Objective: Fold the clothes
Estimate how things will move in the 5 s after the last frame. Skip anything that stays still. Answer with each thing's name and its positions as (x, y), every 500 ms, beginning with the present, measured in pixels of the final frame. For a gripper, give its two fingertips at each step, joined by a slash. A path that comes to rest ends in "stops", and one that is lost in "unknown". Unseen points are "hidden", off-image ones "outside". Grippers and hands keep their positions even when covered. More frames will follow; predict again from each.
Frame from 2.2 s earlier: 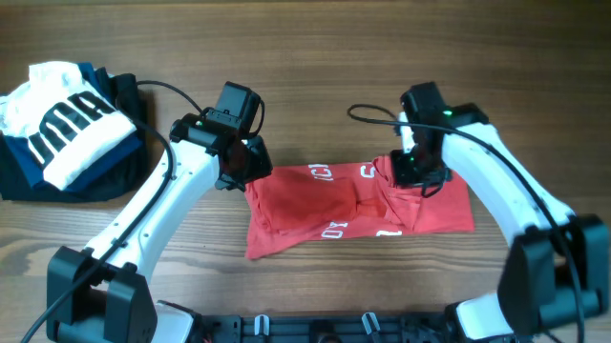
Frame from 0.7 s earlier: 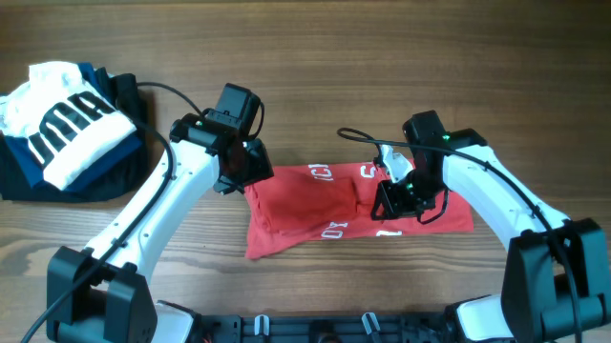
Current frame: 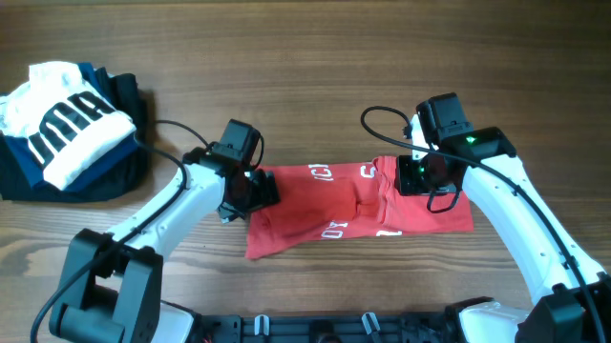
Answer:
red T-shirt with white lettering: (353, 203) (354, 203) (337, 197) (287, 179) (290, 179) (295, 181) (304, 186) (313, 190) (313, 189) (310, 187) (301, 186)
robot's left gripper: (240, 210)/(273, 198) (254, 206)/(278, 198) (262, 208)/(262, 208) (187, 145)/(187, 144) (208, 146)/(209, 145) (273, 142)/(274, 142) (293, 163)/(295, 163) (315, 180)/(316, 180) (333, 191)/(345, 195) (295, 172)/(306, 173) (251, 156)/(267, 153)
robot's right gripper: (397, 184)/(412, 184) (398, 183)/(413, 183) (399, 183)/(415, 183) (401, 183)/(418, 183) (401, 183)/(419, 183) (401, 184)/(419, 184) (401, 184)/(419, 184) (401, 185)/(420, 184) (400, 185)/(421, 185) (383, 177)/(405, 175) (333, 179)/(355, 167)

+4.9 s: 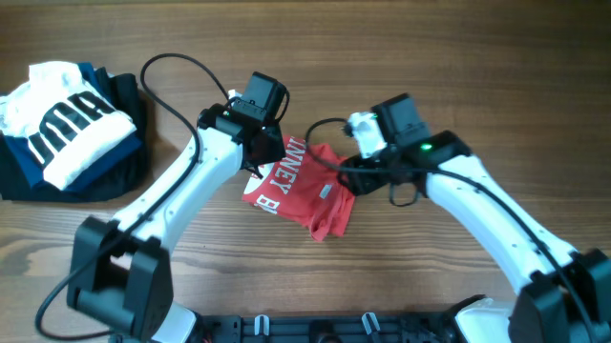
red T-shirt with white lettering: (301, 186) (301, 186) (303, 187) (304, 187) (307, 187) (312, 187) (317, 187) (314, 187) (314, 186) (320, 178) (320, 178)
robot's left gripper: (255, 155)/(270, 152) (255, 165)/(271, 162) (256, 169)/(272, 165) (256, 169)/(272, 165) (256, 169)/(272, 165) (256, 169)/(273, 165) (256, 169)/(273, 165) (256, 172)/(272, 168) (250, 195)/(260, 193) (254, 205)/(259, 204) (258, 146)/(274, 144)
robot's right gripper: (343, 178)/(365, 167) (362, 177)/(364, 176) (378, 181)/(385, 181) (345, 158)/(356, 155) (351, 175)/(352, 175) (395, 170)/(412, 171) (389, 167)/(405, 166) (357, 180)/(371, 178) (357, 189)/(373, 186) (365, 168)/(388, 165) (369, 159)/(395, 156)

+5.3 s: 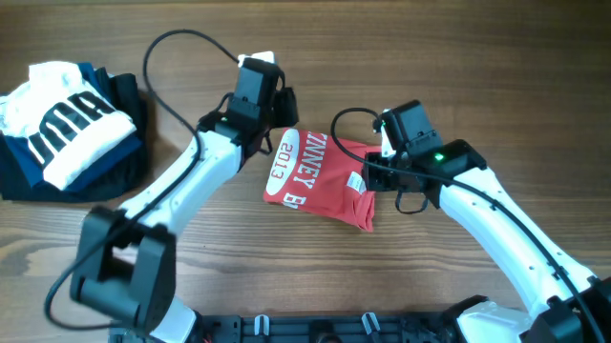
red T-shirt with white lettering: (321, 178) (321, 180) (321, 184) (320, 188) (320, 187) (320, 187) (322, 190) (324, 194) (284, 167) (197, 123) (129, 116)
robot's left gripper: (270, 102)/(293, 100) (278, 131)/(298, 130) (270, 162)/(281, 161) (261, 210)/(266, 210) (250, 201)/(267, 200) (267, 146)/(302, 144) (293, 154)/(318, 154) (325, 170)/(325, 170) (284, 145)/(285, 145) (183, 93)/(184, 93) (75, 69)/(77, 68)
robot's right gripper: (365, 175)/(377, 175) (357, 203)/(362, 203) (357, 213)/(364, 213) (361, 172)/(376, 169) (365, 174)/(382, 170) (366, 165)/(387, 162) (373, 157)/(397, 155) (374, 162)/(398, 160) (382, 163)/(406, 162) stops

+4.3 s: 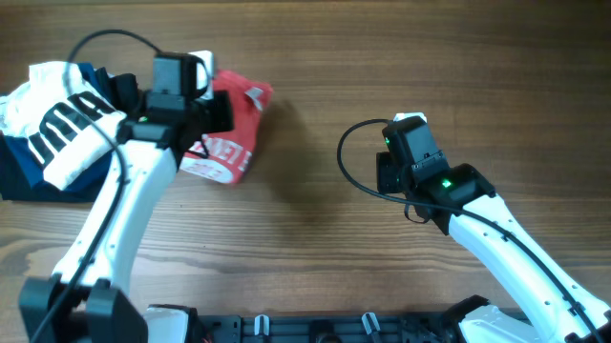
red T-shirt with white lettering: (223, 126) (156, 119) (89, 111) (74, 116) (70, 120) (74, 120) (68, 120) stops
robot's left gripper: (220, 107)/(222, 107) (119, 74)/(121, 73) (34, 81)/(36, 81) outside/(33, 90) outside/(5, 118) outside/(28, 66) (169, 105)/(217, 99) (179, 151)/(230, 147) (160, 176)/(219, 180) stops
robot's right gripper: (382, 164)/(407, 162) (383, 166)/(408, 164) (384, 167)/(408, 165) (384, 167)/(409, 166) (385, 169)/(410, 167) (358, 161)/(404, 157) (368, 121)/(413, 123) (413, 140)/(461, 150) (455, 171)/(504, 184) (461, 173)/(490, 203) (459, 179)/(493, 207)

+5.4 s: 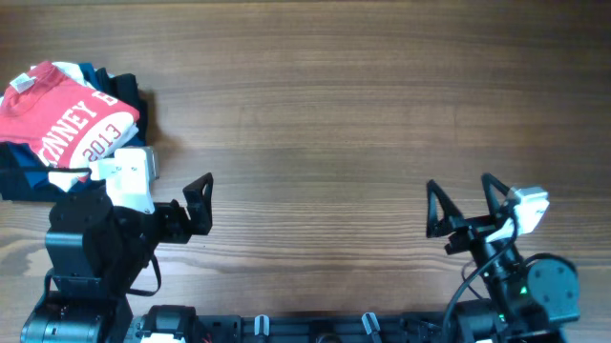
robot's left gripper: (161, 181)/(219, 185) (160, 181)/(218, 184) (160, 181)/(218, 184) (160, 181)/(218, 184) (160, 181)/(218, 185) (159, 226)/(214, 228) (166, 185)/(217, 190) stops
robot's right gripper: (431, 182)/(480, 173) (418, 179)/(466, 167) (418, 181)/(466, 173) stops

